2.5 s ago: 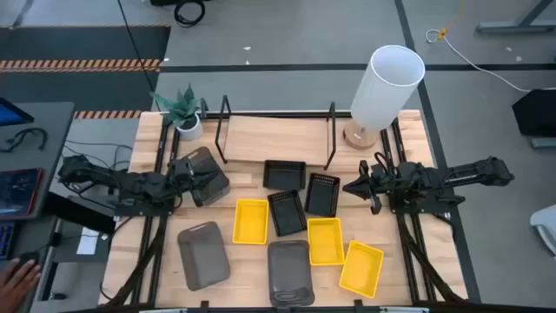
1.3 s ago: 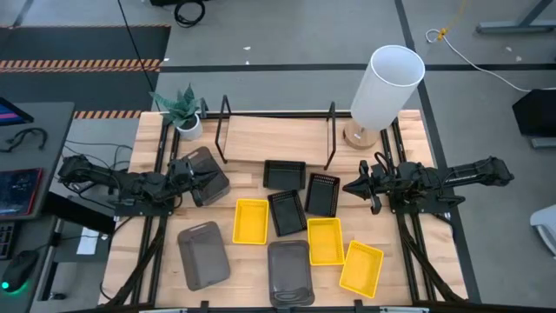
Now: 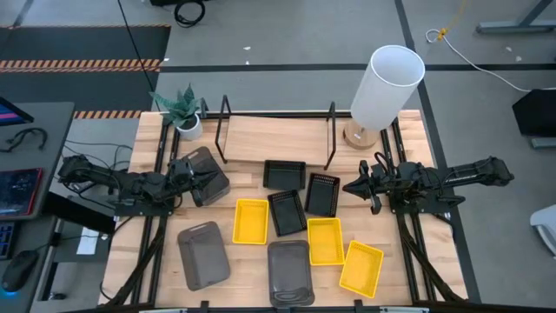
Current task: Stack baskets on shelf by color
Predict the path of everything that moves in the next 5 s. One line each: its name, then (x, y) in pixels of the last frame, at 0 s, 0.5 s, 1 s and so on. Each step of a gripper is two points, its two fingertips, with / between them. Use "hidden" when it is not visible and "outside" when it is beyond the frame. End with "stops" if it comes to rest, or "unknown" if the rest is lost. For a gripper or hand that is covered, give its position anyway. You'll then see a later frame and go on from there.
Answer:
robot's left gripper: (218, 171)/(218, 172) (220, 182)/(220, 182) (216, 191)/(216, 191) (229, 200)/(229, 201) (254, 226)/(254, 229) (284, 232)/(286, 239) (283, 237)/(284, 245) (277, 243)/(276, 251) (286, 244)/(285, 251) (299, 240)/(298, 247) (299, 237)/(299, 244)

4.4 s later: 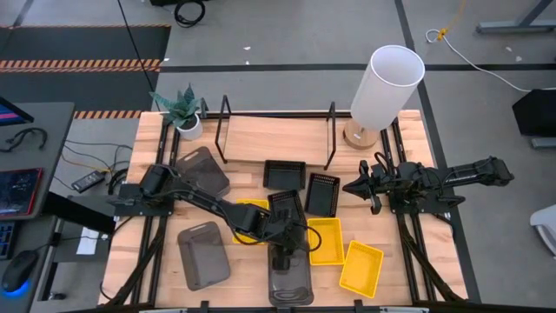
translucent gray basket: (290, 273) (290, 273) (290, 273) (286, 275) (274, 259) (263, 246) (227, 250) (199, 254) stops
robot's left gripper: (298, 240)/(298, 248) (299, 237)/(299, 244) (297, 241)/(297, 248) (296, 246)/(296, 246) (285, 229)/(285, 229) (268, 210)/(268, 210) (227, 212)/(227, 212) (199, 216)/(199, 217) (199, 222)/(199, 222) stops

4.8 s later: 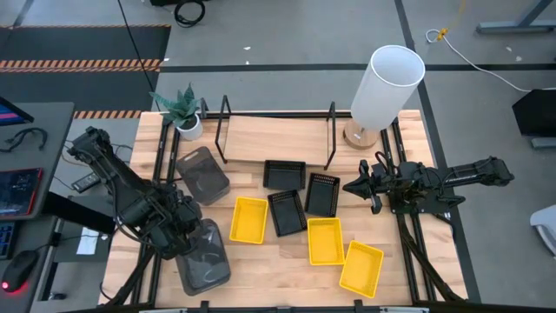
translucent gray basket: (202, 257) (202, 256) (202, 256) (203, 258) (205, 260) (208, 263) (211, 267) (212, 258) (211, 243) stops
translucent gray basket: (204, 256) (204, 256) (204, 256) (205, 258) (207, 260) (209, 263) (212, 267) (212, 258) (211, 243) stops
robot's left gripper: (202, 222)/(202, 222) (202, 221)/(202, 222) (202, 221)/(202, 221) (204, 227)/(204, 228) (198, 228)/(201, 234) (203, 233)/(207, 240) (214, 289)/(215, 296) (210, 242)/(212, 248) (214, 227)/(217, 234) (209, 264)/(210, 274) (212, 270)/(214, 286)

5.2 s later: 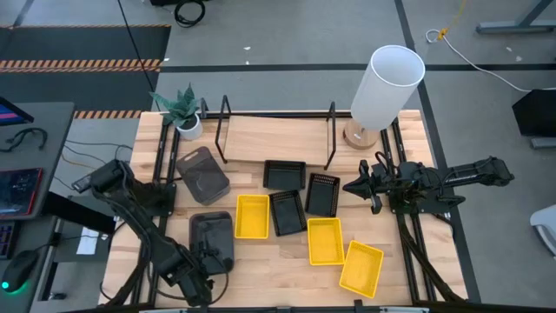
translucent gray basket: (211, 243) (211, 243) (207, 241) (198, 202) (200, 176) (200, 172) (202, 177) (203, 179) (203, 179) (213, 191) (239, 183)
translucent gray basket: (211, 243) (211, 243) (207, 241) (198, 203) (200, 176) (200, 173) (202, 177) (203, 179) (203, 179) (213, 191) (240, 183)
translucent gray basket: (202, 176) (202, 176) (202, 176) (202, 176) (202, 176) (202, 176) (202, 178) (203, 179) (203, 179) (214, 192) (240, 184)
robot's left gripper: (213, 269)/(214, 283) (213, 275)/(213, 277) (211, 272)/(211, 273) (209, 228)/(209, 229) (207, 197)/(207, 197) (209, 195)/(209, 195) (212, 203)/(213, 206) (212, 201)/(217, 210) (212, 207)/(213, 210) (213, 218)/(213, 219) (233, 209)/(233, 210)

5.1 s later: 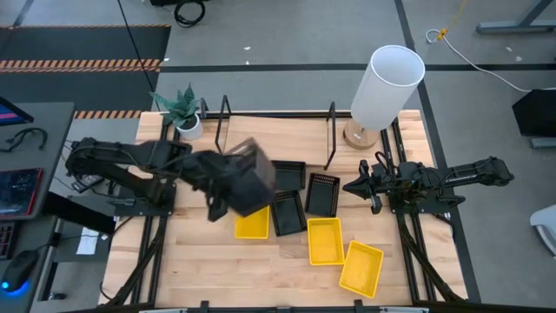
translucent gray basket: (246, 178) (262, 149) (255, 130) (249, 130) (243, 130) stops
translucent gray basket: (247, 178) (263, 150) (255, 130) (249, 130) (243, 130) stops
translucent gray basket: (248, 179) (264, 150) (255, 131) (249, 131) (243, 131) stops
robot's left gripper: (243, 201)/(243, 201) (265, 168)/(265, 169) (252, 152)/(252, 153) (239, 150)/(239, 150) (236, 148)/(236, 155) (242, 137)/(243, 146) (265, 159)/(266, 167) (278, 182)/(279, 191) (283, 181)/(283, 189) (290, 174)/(291, 181) (289, 178)/(291, 184)

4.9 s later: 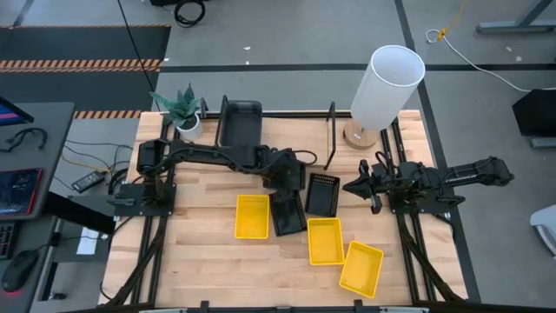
black slotted basket: (284, 175) (284, 175) (284, 175) (284, 174) (284, 174) (284, 175) (284, 175) (284, 174) (284, 174) (283, 174) (288, 162)
robot's left gripper: (288, 177)/(290, 183) (289, 182)/(291, 188) (280, 182)/(282, 188) (279, 182)/(280, 188) (279, 183)/(280, 189) (281, 185)/(282, 191) (281, 183)/(281, 189) (281, 180)/(282, 187) (280, 185)/(281, 190) (281, 186)/(281, 187) (285, 177)/(285, 177)

